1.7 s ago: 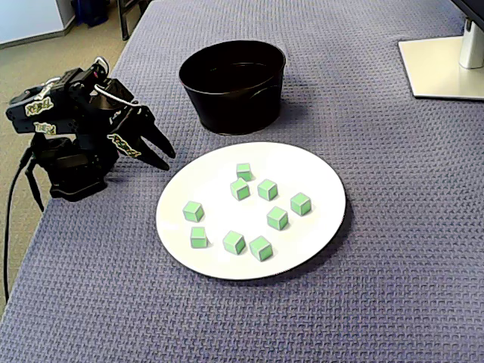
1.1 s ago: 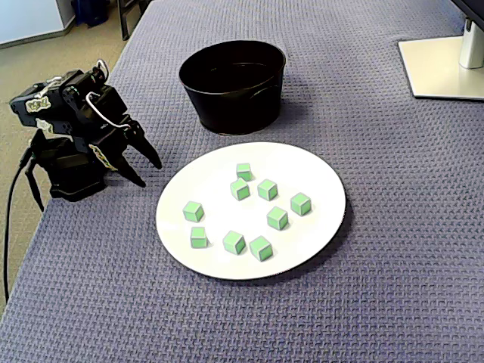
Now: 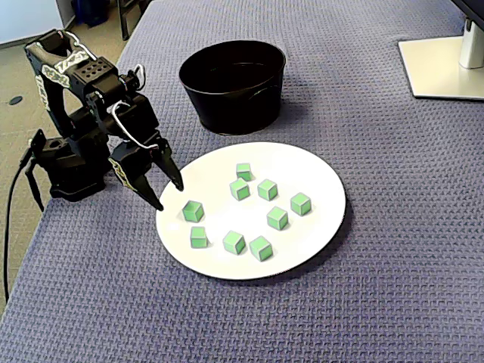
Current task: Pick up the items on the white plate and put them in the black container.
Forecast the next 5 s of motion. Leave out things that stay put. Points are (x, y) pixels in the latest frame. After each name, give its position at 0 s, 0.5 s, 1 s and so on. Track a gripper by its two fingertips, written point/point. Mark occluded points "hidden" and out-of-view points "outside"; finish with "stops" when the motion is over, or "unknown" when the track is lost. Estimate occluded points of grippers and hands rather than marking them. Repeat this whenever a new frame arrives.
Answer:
green cube: (193, 211) (193, 211) (193, 211) (193, 211) (195, 203) (207, 160) hidden (230, 72) (226, 94) (226, 94) hidden
gripper: (163, 213)/(175, 204) (178, 220)/(191, 209) (184, 224)/(198, 211) (188, 229)/(200, 217) (190, 227)/(191, 225) (217, 149)/(219, 147) (221, 10)/(222, 8) (229, 86)/(230, 84) (225, 69)/(236, 54) (211, 102)/(235, 88) (212, 161)/(237, 163)

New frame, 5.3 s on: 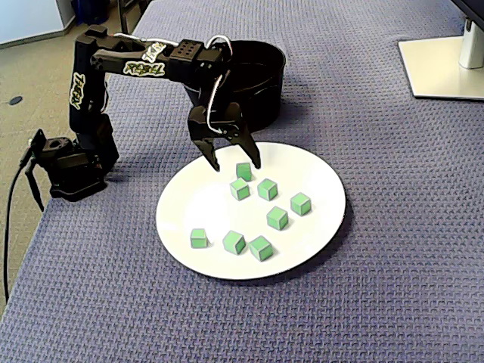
green cube: (244, 172) (242, 172) (238, 141) (232, 90) (226, 39) (227, 59) hidden hidden hidden hidden hidden
gripper: (216, 173)/(242, 176) (224, 174)/(241, 175) (224, 174)/(227, 175) (223, 136)/(226, 135) (217, 15)/(218, 12) (223, 69)/(225, 67) (227, 90)/(234, 80) (214, 37)/(226, 19) (198, 102)/(221, 86) (218, 184)/(240, 173) (228, 202)/(248, 192)

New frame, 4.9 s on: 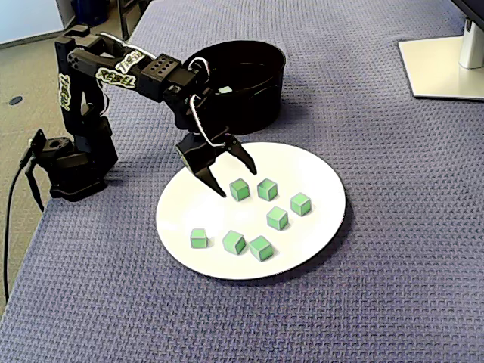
green cube: (240, 189) (240, 159) (240, 129) hidden (228, 68) hidden hidden hidden hidden hidden hidden
gripper: (226, 200)/(247, 190) (232, 204)/(249, 195) (233, 193)/(235, 192) outside (230, 52)/(231, 50) (222, 88)/(234, 70) (216, 37)/(235, 12) (159, 166)/(186, 166) (167, 220)/(194, 229) (182, 228)/(209, 235) (181, 227)/(207, 231)

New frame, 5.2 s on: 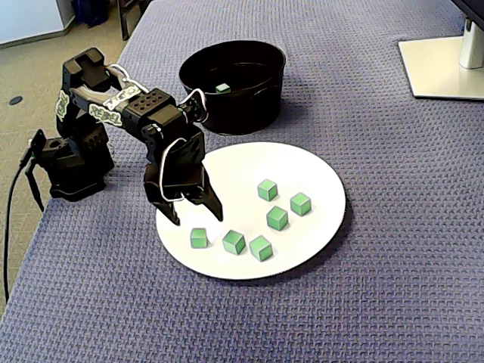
green cube: (198, 237) (198, 237) (196, 203) (192, 147) (215, 46) (230, 33) (234, 86) (235, 96) hidden hidden hidden
gripper: (178, 226)/(203, 228) (173, 237)/(197, 238) (180, 242)/(185, 242) (182, 210)/(185, 210) outside (232, 81)/(233, 79) (225, 81)/(238, 57) (236, 82)/(262, 53) (255, 179)/(284, 160) (256, 201)/(285, 183) (259, 208)/(277, 196)

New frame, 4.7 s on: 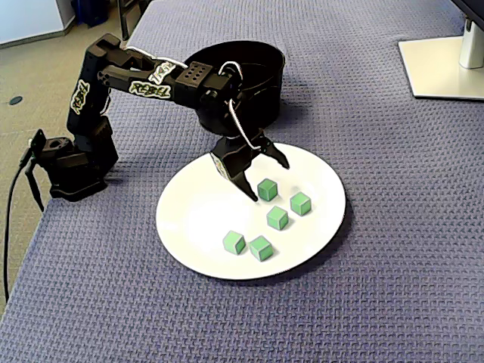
gripper: (258, 204)/(285, 188) (263, 208)/(270, 203) (261, 201)/(264, 200) outside (214, 66)/(216, 64) (217, 100)/(228, 87) (205, 75)/(229, 55) (232, 158)/(261, 159) (271, 190)/(297, 194) (277, 209)/(300, 214) (281, 212)/(294, 214)

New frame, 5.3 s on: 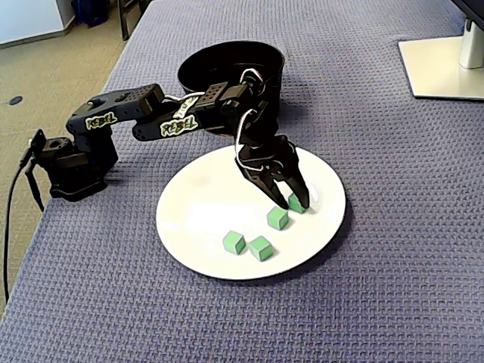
green cube: (298, 202) (294, 198) (260, 74) hidden (224, 58) hidden hidden hidden hidden hidden hidden
gripper: (285, 211)/(293, 212) (283, 208)/(285, 209) (259, 100)/(261, 99) outside (230, 70)/(231, 68) (229, 76)/(242, 52) (218, 95)/(239, 79) (247, 177)/(273, 184) (253, 200)/(279, 209) (257, 214)/(280, 222) (253, 215)/(261, 218)

